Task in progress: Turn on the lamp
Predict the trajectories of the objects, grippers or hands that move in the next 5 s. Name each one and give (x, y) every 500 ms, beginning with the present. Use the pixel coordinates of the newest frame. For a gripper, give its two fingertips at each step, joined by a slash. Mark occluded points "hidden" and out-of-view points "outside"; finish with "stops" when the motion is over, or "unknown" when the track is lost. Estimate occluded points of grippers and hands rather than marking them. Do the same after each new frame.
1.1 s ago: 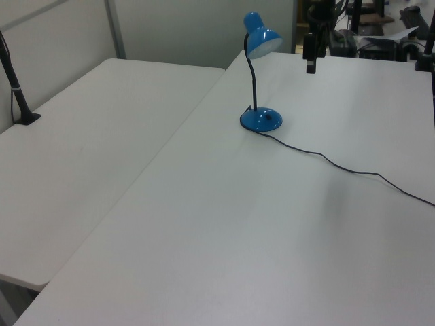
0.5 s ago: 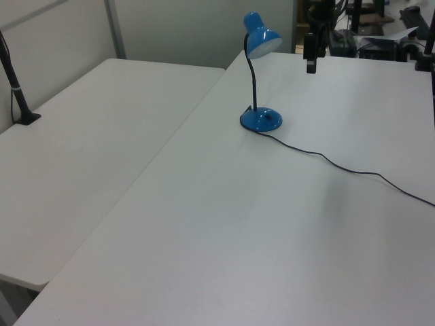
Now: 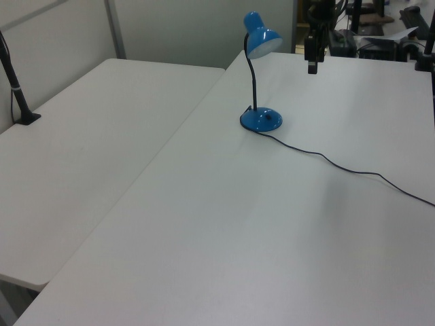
gripper: (318, 61)/(312, 73) (315, 69)/(315, 69) (302, 73)/(302, 73) (289, 99)/(289, 99) (279, 116)/(279, 116) (271, 110)/(271, 110) (266, 112)/(266, 112) (265, 113)/(265, 113) (265, 112)/(265, 112) (265, 110)/(265, 110) (273, 111)/(273, 111)

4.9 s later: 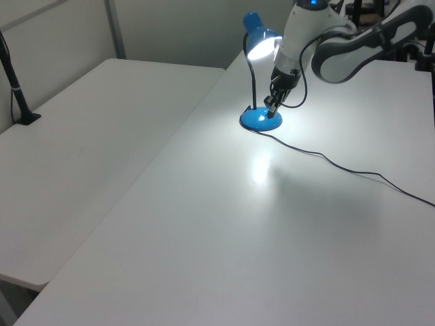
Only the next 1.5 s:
gripper: (271, 114)/(270, 114) (291, 100)/(291, 100) (320, 72)/(320, 73) (326, 56)/(323, 69)

